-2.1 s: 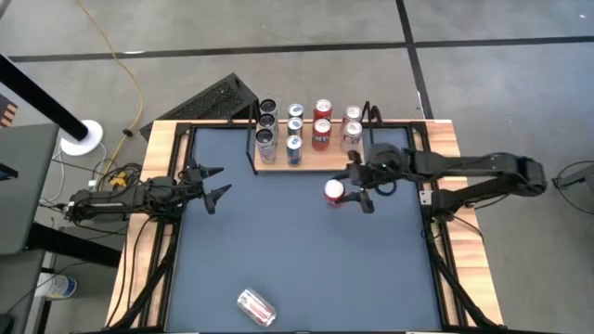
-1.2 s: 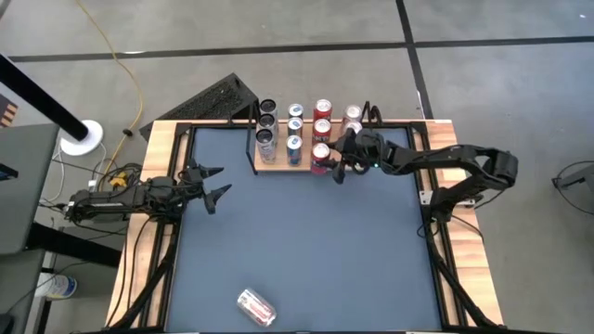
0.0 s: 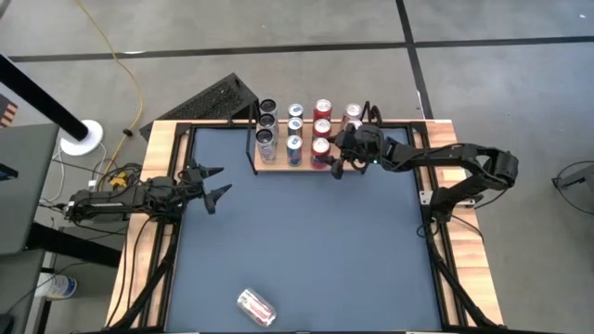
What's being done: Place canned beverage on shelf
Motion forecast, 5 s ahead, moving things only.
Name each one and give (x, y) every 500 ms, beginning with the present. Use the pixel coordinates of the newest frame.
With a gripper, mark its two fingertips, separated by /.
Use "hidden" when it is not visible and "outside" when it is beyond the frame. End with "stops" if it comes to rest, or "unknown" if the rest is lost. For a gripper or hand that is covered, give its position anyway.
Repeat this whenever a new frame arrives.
robot's right gripper: (316, 156)/(323, 140) (318, 154)/(325, 138) (317, 154)/(324, 138) (313, 147)/(321, 131) (321, 165)/(324, 154) (324, 170)/(324, 170) (321, 164)/(321, 164) (323, 161)/(323, 161) (324, 164)/(324, 164) (327, 159)/(327, 159) (325, 159)/(325, 159)

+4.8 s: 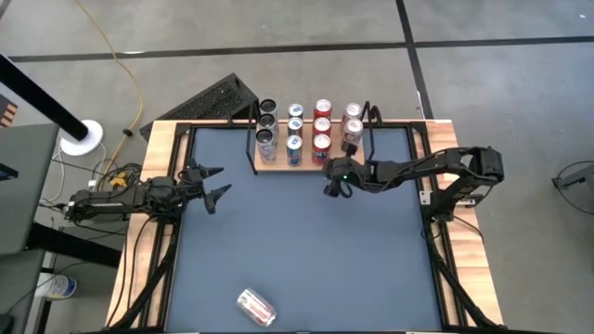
robot's left gripper: (224, 170)/(232, 186) (224, 170)/(232, 186) (224, 170)/(232, 186) (224, 170)/(232, 185) (227, 176)/(233, 189) (235, 204)/(228, 220) (249, 269)/(241, 289) (260, 306)/(251, 324) (256, 296)/(249, 314) stops
robot's right gripper: (324, 162)/(324, 162) (331, 157)/(331, 157) (323, 203)/(323, 203) (332, 263)/(332, 263) (331, 283)/(331, 283) (328, 280)/(328, 280) (328, 277)/(328, 277) stops

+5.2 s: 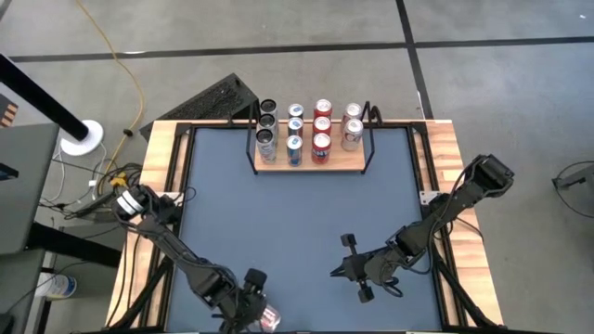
silver soda can: (262, 313) (260, 313) (267, 298) (272, 287) (275, 283) (280, 278) (291, 253) (301, 221) (295, 212) (298, 213) (314, 214)
robot's left gripper: (253, 299)/(245, 316) (257, 292)/(250, 309) (262, 279)/(254, 299) (262, 272)/(255, 290) (274, 269)/(266, 293) (274, 271)/(267, 289) (303, 238)/(300, 257) (302, 213)/(305, 234) (294, 201)/(301, 222) (294, 202)/(301, 223) (296, 204)/(302, 227)
robot's right gripper: (331, 275)/(331, 275) (331, 275)/(331, 275) (331, 275)/(331, 275) (331, 275)/(331, 275) (331, 275)/(331, 275) (331, 275)/(331, 275) (348, 256)/(348, 256) (328, 222)/(328, 217) (319, 220)/(321, 195) (296, 231)/(294, 200) (289, 226)/(288, 202)

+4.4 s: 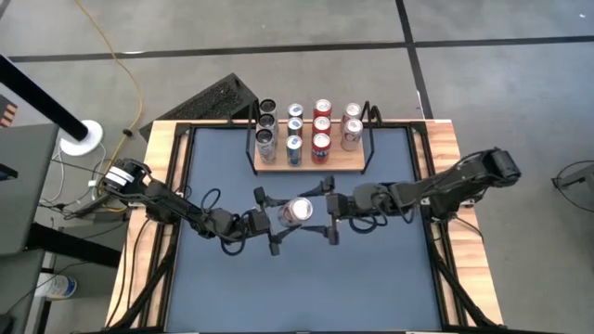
silver soda can: (295, 212) (311, 214) (326, 215) (342, 216) (341, 218) (340, 219) hidden (341, 219) (341, 219) (341, 219) hidden
robot's left gripper: (294, 202)/(301, 223) (296, 204)/(301, 226) (287, 198)/(296, 221) (283, 203)/(288, 225) stops
robot's right gripper: (300, 227)/(299, 198) (287, 229)/(286, 201) (315, 222)/(314, 203) (336, 224)/(336, 208) (333, 223)/(335, 200) (336, 208)/(345, 187) (338, 223)/(347, 203) (337, 221)/(348, 199) (343, 223)/(353, 201) (341, 225)/(348, 203) (346, 219)/(348, 206)

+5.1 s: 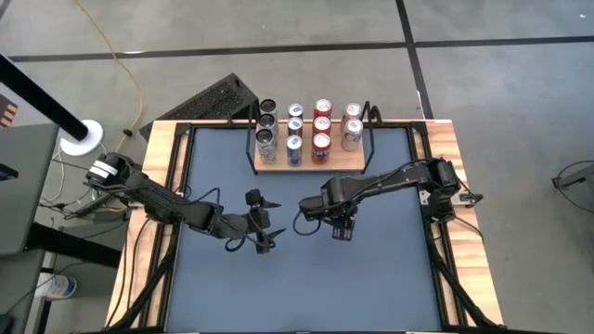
robot's right gripper: (348, 218)/(350, 205) (354, 195)/(357, 181) (357, 173)/(358, 160) (359, 161)/(360, 148) (358, 154)/(360, 141) (356, 154)/(358, 141) (356, 156)/(359, 142) (356, 155)/(360, 139) stops

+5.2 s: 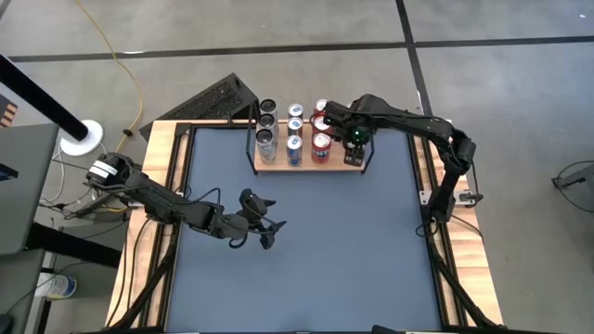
robot's left gripper: (278, 203)/(287, 221) (277, 203)/(286, 222) (277, 203)/(286, 222) (277, 203)/(286, 222) (285, 201)/(290, 225) (256, 192)/(257, 219) (238, 185)/(242, 208) (239, 191)/(241, 212) (238, 192)/(241, 213) (237, 188)/(241, 208) (201, 154)/(215, 161)
robot's right gripper: (357, 153)/(361, 137) (357, 152)/(361, 135) (353, 146)/(358, 129) (346, 157)/(349, 138) (346, 187)/(346, 169) (363, 200)/(363, 188) (353, 207)/(353, 205) (360, 213)/(360, 213) (359, 215)/(359, 215) (361, 221)/(361, 221) (363, 222)/(363, 222)

